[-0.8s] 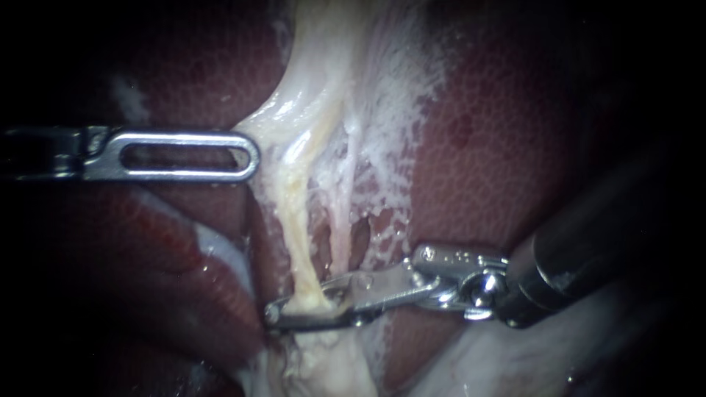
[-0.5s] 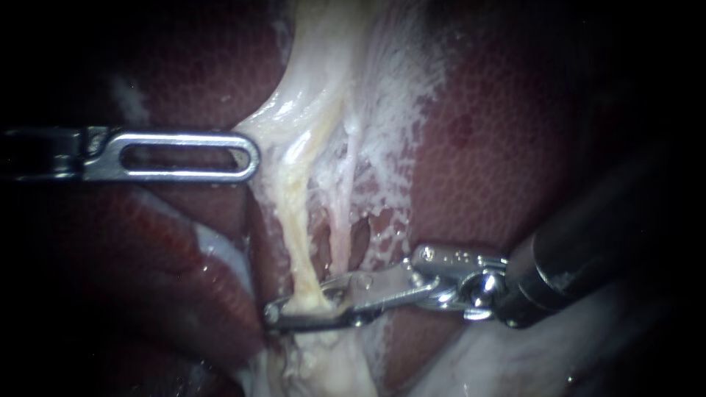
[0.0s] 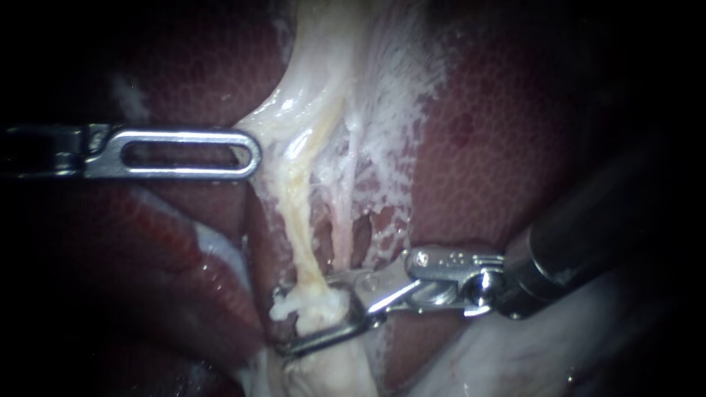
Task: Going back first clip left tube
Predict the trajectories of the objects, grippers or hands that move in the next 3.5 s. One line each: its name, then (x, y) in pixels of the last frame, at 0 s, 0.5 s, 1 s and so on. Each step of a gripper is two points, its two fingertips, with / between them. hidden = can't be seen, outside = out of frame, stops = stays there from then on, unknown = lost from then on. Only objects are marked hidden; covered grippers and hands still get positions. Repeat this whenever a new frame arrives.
pale gallbladder with yellowish duct: (309, 119) (309, 119) (309, 120) (309, 120) (309, 121) (309, 121) (320, 129) (324, 135)
left gripper: (259, 154)/(254, 157) (260, 154)/(255, 157) (261, 155)/(255, 157) (261, 156)/(256, 158) (263, 156)/(257, 158) (264, 157)/(258, 159) (284, 179)/(277, 181) (304, 192)/(297, 195)
right gripper: (276, 293)/(279, 351) (270, 286)/(276, 353) (302, 270)/(312, 340) (334, 254)/(347, 326) (387, 223)/(399, 300) (439, 193)/(450, 273) stops

